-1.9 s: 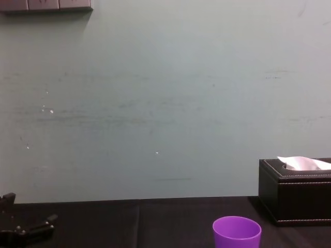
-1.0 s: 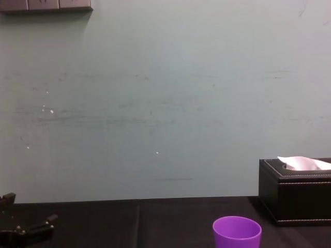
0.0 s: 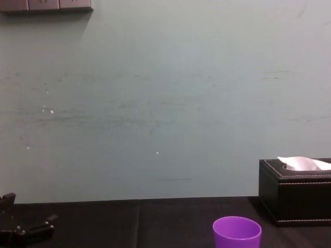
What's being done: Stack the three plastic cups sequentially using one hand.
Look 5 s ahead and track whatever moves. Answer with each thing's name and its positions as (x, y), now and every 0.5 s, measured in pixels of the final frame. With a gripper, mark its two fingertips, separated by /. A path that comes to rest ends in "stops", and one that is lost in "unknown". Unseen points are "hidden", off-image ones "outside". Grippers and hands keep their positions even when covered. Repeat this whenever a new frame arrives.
lime green plastic cup: hidden hidden (329, 202) (297, 186) (264, 190) (247, 193) (239, 198) (237, 205) (237, 214) (237, 232) (237, 239)
right gripper: outside outside (316, 203)/(328, 183) (278, 188)/(293, 170) (244, 192)/(262, 174) (228, 196)/(246, 177) (221, 200)/(239, 182) (219, 207)/(237, 188) (219, 210)/(238, 189) (218, 212)/(239, 186) (219, 211)/(241, 183)

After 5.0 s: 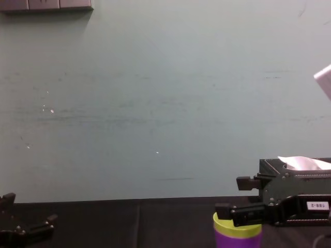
right gripper: (219, 211)/(241, 183) (251, 216)/(267, 186) (278, 242)/(287, 215) (284, 247)/(292, 242) outside outside outside outside outside outside outside

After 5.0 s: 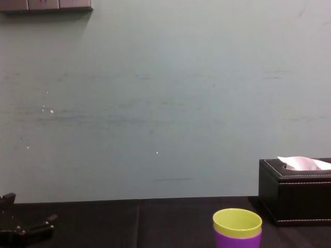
blue plastic cup: hidden (242, 244) (251, 223) (251, 197) (244, 185) (238, 188) (236, 197) (235, 203) (236, 208) (237, 226) (237, 233)
right gripper: outside (237, 246)/(250, 241) (245, 229)/(256, 205) (242, 195)/(252, 177) (234, 182)/(245, 167) (228, 185)/(240, 170) (226, 193)/(238, 178) (226, 201)/(238, 185) (226, 202)/(239, 185) (225, 204)/(242, 182) (225, 204)/(243, 181)

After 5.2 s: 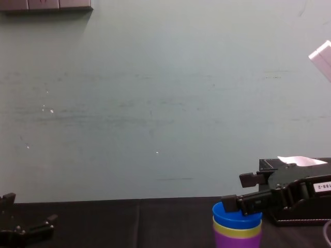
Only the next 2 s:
right gripper: (225, 204)/(243, 181) (237, 192)/(256, 172) (257, 194)/(278, 175) (278, 196)/(299, 178) (290, 197)/(312, 180)

